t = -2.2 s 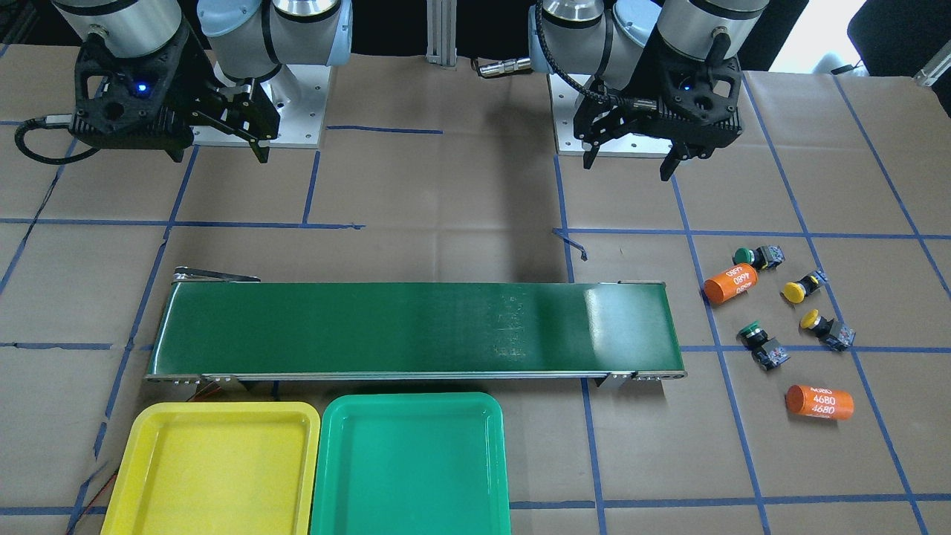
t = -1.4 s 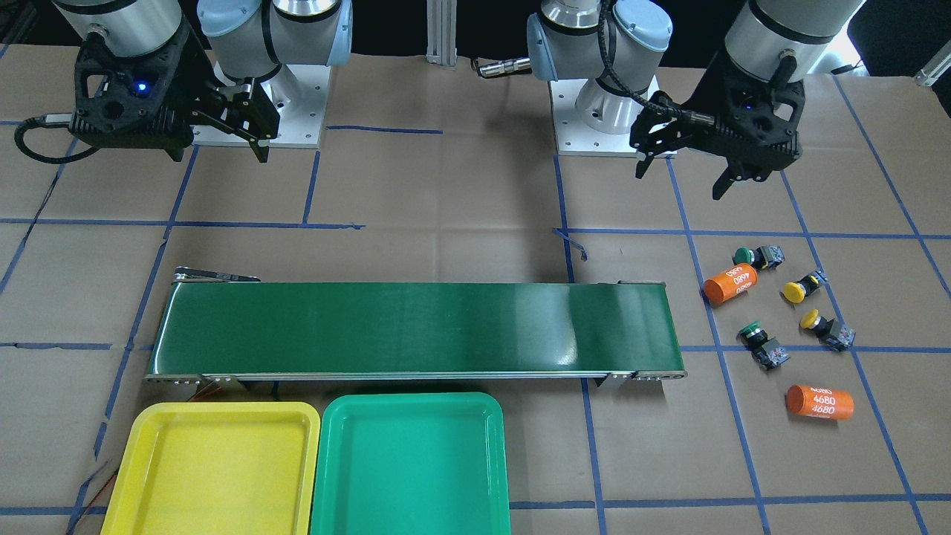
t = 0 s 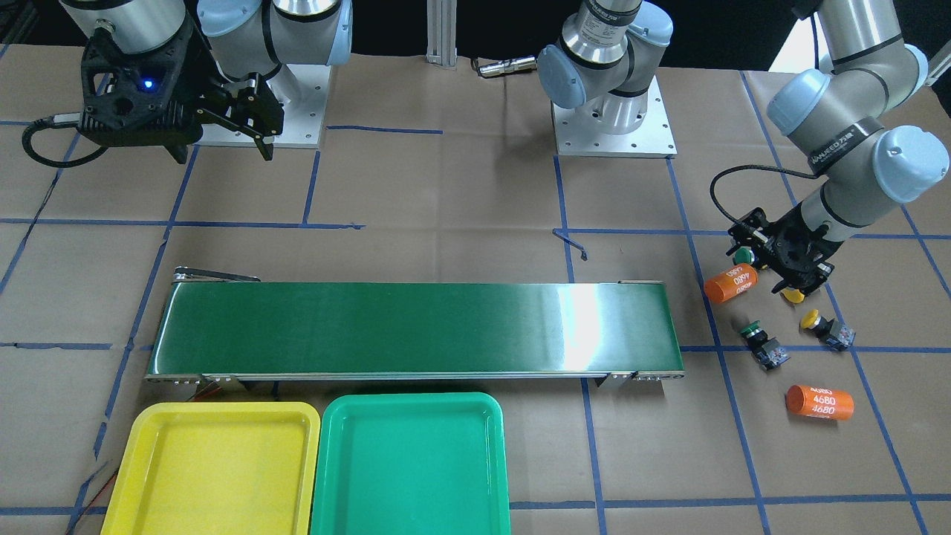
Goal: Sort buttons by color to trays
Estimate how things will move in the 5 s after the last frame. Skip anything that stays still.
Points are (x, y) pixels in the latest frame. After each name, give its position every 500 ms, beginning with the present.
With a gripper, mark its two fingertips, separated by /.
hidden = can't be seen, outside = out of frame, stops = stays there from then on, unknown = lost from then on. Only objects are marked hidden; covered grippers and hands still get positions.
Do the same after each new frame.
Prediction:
orange cylinder: (730, 282) (734, 286) (738, 289) (710, 296) (663, 307) (629, 311) (601, 312) (571, 312) (540, 312) (509, 312) (479, 312)
robot's left gripper: (767, 288)/(727, 254) (744, 297)/(711, 262) (736, 296)/(718, 276) (742, 310)/(725, 286) (680, 322)/(668, 294) (632, 324)/(626, 295) (650, 325)/(638, 283) (744, 302)/(719, 251) (773, 281)/(756, 233) (770, 283)/(757, 239) (765, 281)/(753, 239)
robot's right gripper: (267, 156)/(189, 159) (268, 156)/(190, 160) (268, 157)/(190, 160) (268, 157)/(191, 160) (268, 156)/(190, 160) (270, 153)/(193, 167) (270, 142)/(212, 187) (266, 152)/(235, 211) (294, 198)/(275, 254) (307, 199)/(290, 254) (332, 187)/(324, 241)

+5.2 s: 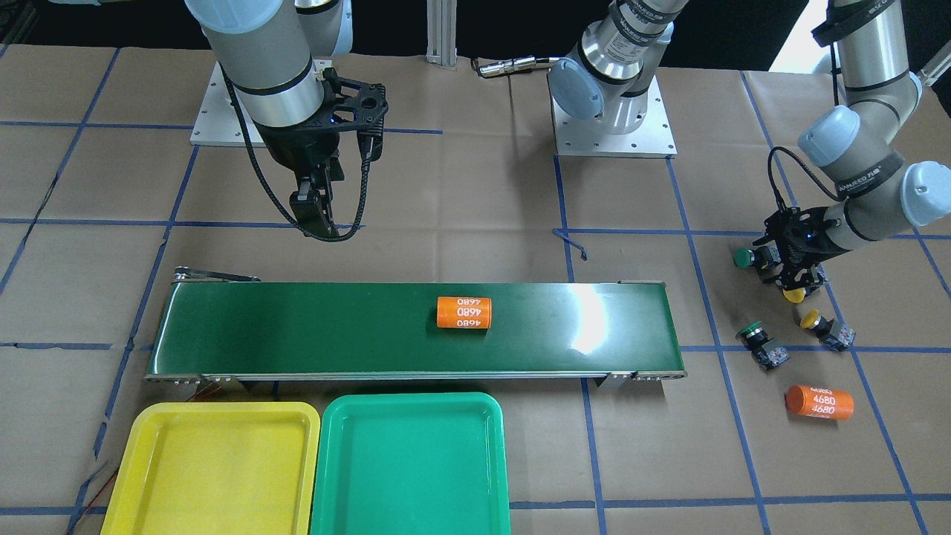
orange cylinder: (464, 312) (432, 312) (400, 312) (368, 312) (337, 312) (306, 312) (273, 312) (239, 311) (206, 311) (159, 318) (111, 327)
green push button: (759, 257) (744, 271) (729, 285) (714, 300) (665, 309) (614, 317) (575, 321) (544, 321) (513, 321) (482, 321) (450, 321)
robot's left gripper: (764, 281)/(754, 245) (770, 276)/(764, 257) (774, 283)/(767, 262) (723, 313)/(717, 289) (638, 330)/(634, 306) (628, 335)/(620, 301) (686, 345)/(682, 291) (737, 340)/(752, 294) (753, 359)/(775, 322) (759, 359)/(773, 334) (770, 351)/(776, 331)
robot's right gripper: (339, 182)/(332, 236) (343, 179)/(337, 233) (341, 179)/(334, 233) (341, 177)/(332, 231) (342, 178)/(332, 232) (342, 178)/(332, 232) (342, 178)/(332, 232) (343, 178)/(333, 232) (346, 181)/(335, 235) (350, 186)/(338, 239) (374, 221)/(368, 273)

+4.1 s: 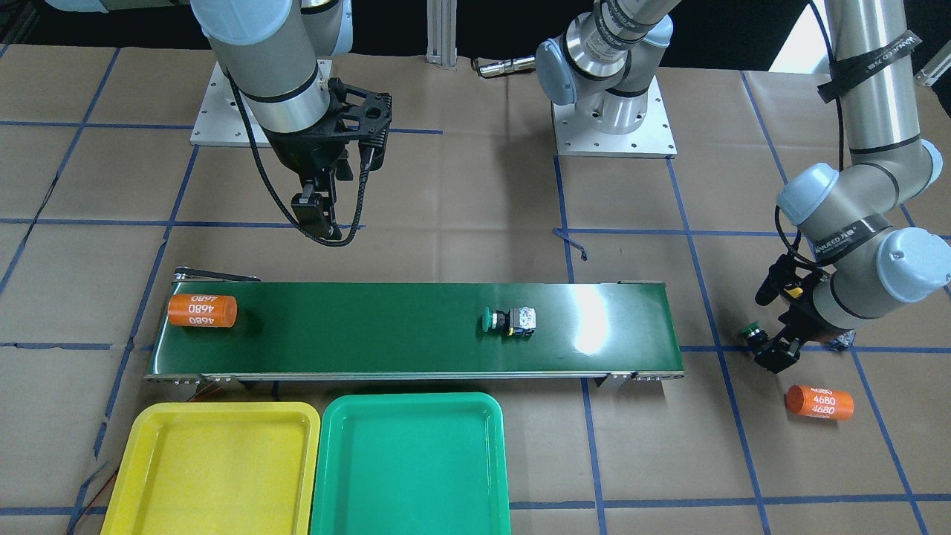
orange cylinder: (202, 311) (154, 319) (105, 328) (104, 320) (103, 311) (103, 302) stops
green push button: (510, 321) (478, 321) (447, 321) (415, 321) (384, 321) (353, 321) (315, 322) (276, 323) (298, 350) (368, 397) (426, 437)
green push button: (764, 345) (765, 337) (767, 330) (720, 328) (671, 325) (623, 323) (592, 322) (562, 321) (531, 321) (501, 321) (471, 321)
robot's left gripper: (755, 360)/(777, 323) (760, 358)/(773, 335) (769, 349)/(774, 329) (744, 343)/(745, 320) (674, 337)/(672, 313) (648, 337)/(644, 308) (697, 345)/(690, 292) (784, 325)/(776, 274) (835, 304)/(811, 259) (819, 301)/(795, 259) (805, 293)/(795, 275)
robot's right gripper: (346, 181)/(335, 235) (351, 188)/(340, 242) (378, 225)/(372, 277) (394, 256)/(392, 308) (395, 282)/(394, 333) (359, 295)/(356, 344) (326, 309)/(324, 341) (280, 318)/(279, 341) (276, 338)/(272, 363) (382, 401)/(384, 427) (424, 410)/(428, 452)

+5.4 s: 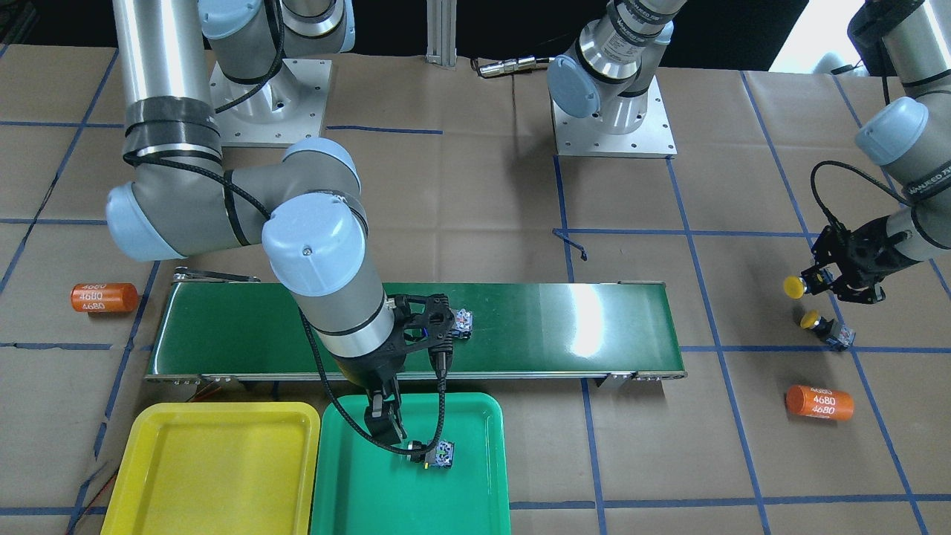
green push button: (447, 322) (414, 322) (381, 322) (348, 323) (313, 324) (279, 326) (272, 342) (336, 401) (401, 460) (432, 512) (435, 519)
yellow push button: (807, 282) (735, 297) (664, 312) (605, 322) (574, 322) (544, 322) (514, 322) (482, 322) (450, 322) (416, 322) (383, 322)
yellow push button: (828, 328) (828, 328) (828, 328) (828, 328) (828, 328) (828, 328) (828, 328) (828, 328) (828, 328) (832, 327) (792, 325)
robot's left gripper: (808, 293)/(799, 277) (746, 318)/(741, 298) (640, 324)/(637, 304) (629, 330)/(625, 303) (710, 340)/(701, 286) (784, 343)/(786, 292) (825, 361)/(829, 315) (825, 362)/(829, 321) (826, 354)/(829, 314) (840, 343)/(840, 323) (832, 344)/(827, 322)
robot's right gripper: (395, 371)/(396, 432) (356, 299)/(352, 361) (367, 293)/(360, 350) (359, 300)/(352, 353) (325, 302)/(315, 353) (286, 317)/(282, 340) (247, 325)/(243, 349) (289, 385)/(285, 412) (388, 450)/(387, 479) (398, 426)/(394, 493) (349, 325)/(342, 391)

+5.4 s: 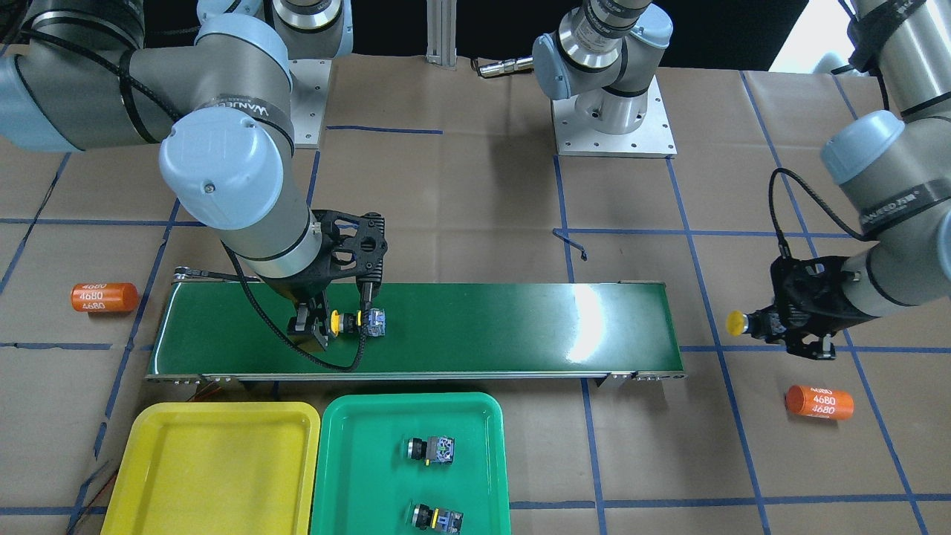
orange cylinder: (819, 401) (819, 401) (819, 401) (819, 401) (819, 401) (819, 401) (819, 401) (820, 399) (808, 384) (732, 354) (657, 328)
yellow push button: (357, 322) (327, 322) (298, 321) (264, 324) (239, 346) (239, 419) (247, 449) (257, 449) stops
yellow push button: (755, 324) (678, 320) (601, 317) (568, 317) (537, 317) (508, 317) (479, 317) (450, 317) (419, 317) (385, 317) (353, 316)
robot's left gripper: (765, 339)/(761, 315) (663, 331)/(657, 307) (638, 332)/(630, 297) (727, 352)/(708, 296) (814, 379)/(791, 322) (835, 416)/(822, 360) (818, 424)/(812, 373) (816, 417)/(812, 389) (816, 396)/(809, 367) (752, 363)/(744, 333) (656, 343)/(649, 314)
robot's right gripper: (333, 273)/(327, 336) (316, 287)/(310, 344) (295, 301)/(287, 347) (267, 316)/(265, 334) (232, 328)/(229, 347) (222, 409)/(218, 431) (247, 433)/(237, 483) (261, 365)/(246, 431) (338, 286)/(323, 347) (365, 271)/(351, 328) (360, 285)/(350, 336)

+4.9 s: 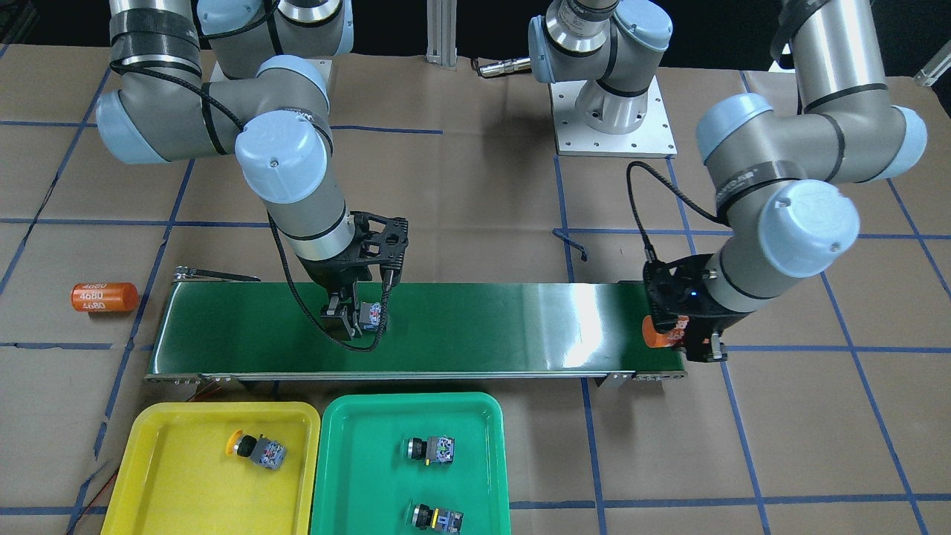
orange cylinder: (670, 330) (604, 321) (574, 320) (543, 320) (511, 320) (480, 320) (447, 320) (413, 320) (380, 320) (346, 320) (319, 320)
yellow push button: (358, 317) (330, 315) (296, 315) (272, 349) (253, 403) (234, 458) (235, 492) (251, 511) (259, 520) stops
robot's left gripper: (675, 346)/(668, 316) (606, 336)/(601, 306) (604, 339)/(595, 295) (630, 318)/(593, 273) (648, 256)/(587, 234) (667, 203)/(598, 194) (669, 192)/(600, 183) (671, 189)/(602, 180) stops
robot's right gripper: (365, 281)/(354, 333) (334, 290)/(325, 340) (306, 294)/(296, 338) (272, 309)/(266, 331) (231, 331)/(222, 356) (226, 422)/(215, 451) (242, 498)/(232, 532) (236, 442)/(207, 515) (239, 344)/(182, 403) (229, 280)/(148, 306) (227, 207)/(141, 211)

